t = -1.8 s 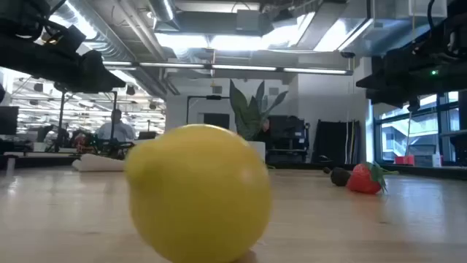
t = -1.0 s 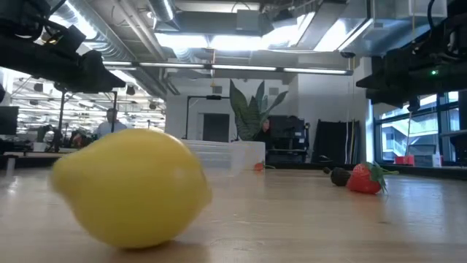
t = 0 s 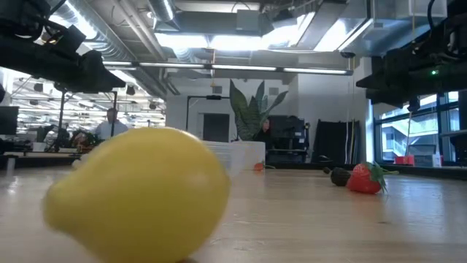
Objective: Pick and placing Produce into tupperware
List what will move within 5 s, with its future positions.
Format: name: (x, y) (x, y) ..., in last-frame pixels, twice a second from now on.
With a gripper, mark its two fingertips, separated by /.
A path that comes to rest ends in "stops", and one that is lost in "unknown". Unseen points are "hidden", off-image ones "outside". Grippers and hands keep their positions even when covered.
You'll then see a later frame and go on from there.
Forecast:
yellow lemon: (141, 196) (190, 201) (223, 204) (239, 205) (196, 198) (152, 195) (143, 195) (163, 193) (171, 195) (146, 196) (129, 195)
robot's left gripper: (113, 89)/(125, 86) (113, 89)/(125, 86) (113, 89)/(125, 86) (113, 89)/(125, 86) (114, 89)/(125, 86) (120, 65)/(129, 54) (144, 9)/outside (136, 27)/(134, 10) (31, 38)/(17, 14) outside outside

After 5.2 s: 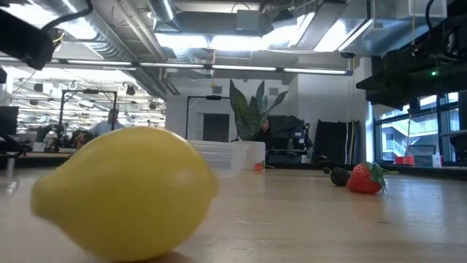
yellow lemon: (128, 194) (136, 196) (133, 196) (143, 193) (152, 192) (149, 193) (154, 194) (160, 195) (139, 194) (131, 195) (133, 196)
robot's left gripper: outside outside outside outside outside outside outside (191, 79)/(195, 74) (212, 125)/(217, 124) (204, 168)/(209, 168) (201, 169)/(210, 168)

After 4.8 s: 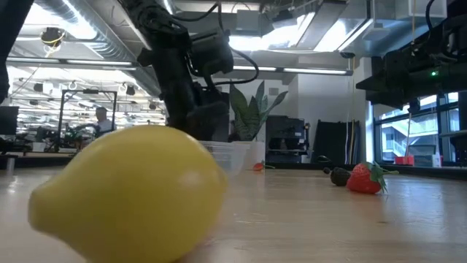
yellow lemon: (131, 197) (136, 196) (157, 194) (142, 195) (131, 195) (133, 193) (135, 192) (138, 191) (136, 195) (153, 196) (147, 193)
small dark berry: (327, 170) (327, 170) (325, 170) (325, 170) (325, 170) (325, 170) (325, 170) (325, 170) (325, 170) (325, 170) (285, 128)
robot's left gripper: (202, 168)/(209, 168) (214, 149)/(224, 148) (239, 56)/(248, 49) (206, 19)/(213, 9) (179, 49)/(185, 37) (177, 57)/(183, 46) stops
robot's right gripper: (356, 87)/(365, 99) (356, 87)/(365, 99) (355, 77)/(356, 94) (349, 58)/(354, 75) (315, 91)/(327, 104) (315, 138)/(329, 145) (318, 166)/(331, 166) (318, 174)/(332, 174) (319, 174)/(329, 174) (323, 174)/(325, 174) (294, 140)/(295, 141)

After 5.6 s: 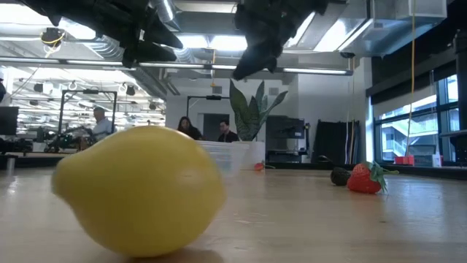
yellow lemon: (141, 191) (145, 191) (149, 192) (153, 193) (153, 195) (147, 195) (154, 194) stops
blackberry: (341, 177) (341, 177) (341, 177) (341, 177) (341, 177) (341, 177) (341, 177) (341, 177) (341, 177) (340, 177) (275, 87)
robot's left gripper: (176, 59)/(182, 48) (176, 60)/(182, 48) (176, 60)/(182, 49) (176, 60)/(182, 49) (176, 60)/(182, 49) (175, 62)/(181, 51) (174, 64)/(180, 53) (173, 65)/(179, 55) (172, 67)/(178, 57) stops
robot's right gripper: (235, 78)/(236, 79) (227, 135)/(228, 136) (227, 140)/(228, 141) (245, 96)/(246, 105) (325, 72)/(316, 88) (340, 124)/(326, 133) (339, 149)/(324, 153) (348, 178)/(331, 176) (343, 185)/(332, 183) (340, 184)/(335, 183) (276, 103)/(274, 104)

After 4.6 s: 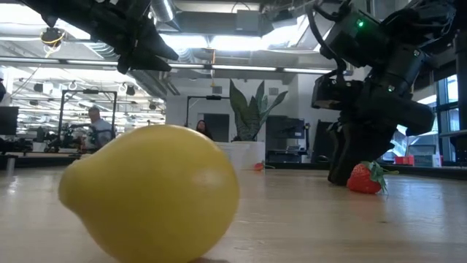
blackberry: (340, 177) (258, 64) (201, 70) (201, 134) hidden hidden hidden hidden hidden hidden hidden
robot's left gripper: (171, 70)/(177, 60) (171, 69)/(177, 60) (171, 63)/(176, 52) (167, 50)/(171, 38) (167, 52)/(171, 39) (167, 52)/(171, 40) (166, 53)/(170, 42) (164, 58)/(169, 45) (157, 70)/(161, 60) (154, 74)/(158, 65) (154, 74)/(158, 65)
robot's right gripper: (340, 184)/(335, 183) (247, 66)/(247, 69) (188, 45)/(191, 49) (200, 135)/(203, 136) (211, 144)/(217, 145) (208, 116)/(214, 120) (290, 51)/(283, 63) (336, 79)/(330, 98) (349, 135)/(349, 144) (346, 127)/(351, 144) (354, 136)/(362, 153)

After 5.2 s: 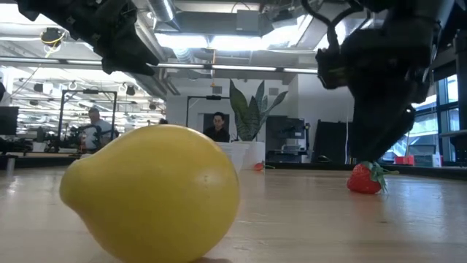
red strawberry: (366, 178) (367, 178) (352, 161) (265, 70) (221, 67) hidden hidden hidden hidden hidden hidden
robot's right gripper: (357, 156)/(365, 167) (361, 187)/(371, 189) (365, 186)/(370, 188) (239, 55)/(247, 64) (216, 61)/(223, 67) (202, 135)/(210, 138) (199, 139)/(213, 144) (211, 82)/(220, 90) outside outside outside

